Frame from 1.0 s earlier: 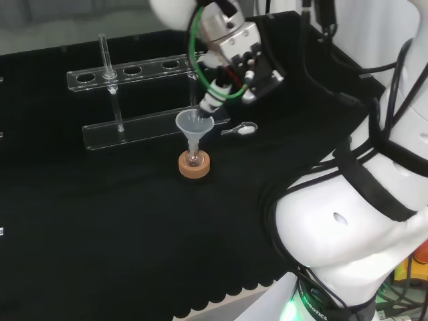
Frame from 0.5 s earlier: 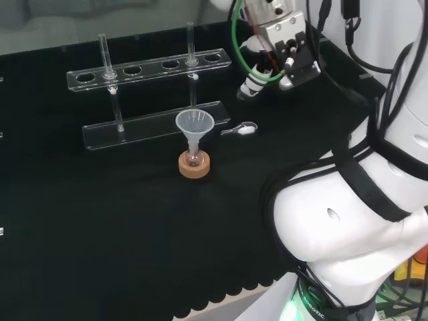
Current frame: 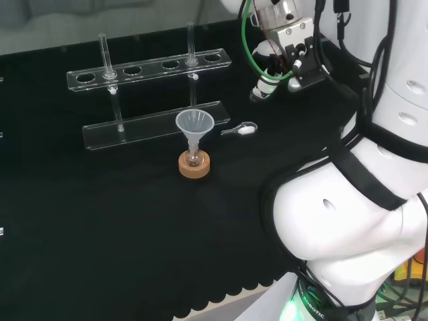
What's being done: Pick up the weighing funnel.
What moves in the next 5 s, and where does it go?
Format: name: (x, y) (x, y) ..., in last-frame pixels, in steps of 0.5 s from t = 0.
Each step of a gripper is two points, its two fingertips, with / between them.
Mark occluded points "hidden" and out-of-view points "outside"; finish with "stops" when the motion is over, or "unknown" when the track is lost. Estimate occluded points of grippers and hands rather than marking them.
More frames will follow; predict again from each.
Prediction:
robot gripper: (252, 102)/(251, 82) (253, 108)/(252, 88) (246, 122)/(246, 102) (242, 131)/(243, 111) (242, 137)/(243, 117) (243, 140)/(244, 120) (244, 142)/(244, 122) (245, 143)/(245, 123) (244, 142)/(244, 124) (243, 140)/(244, 125) (245, 135)/(246, 121)

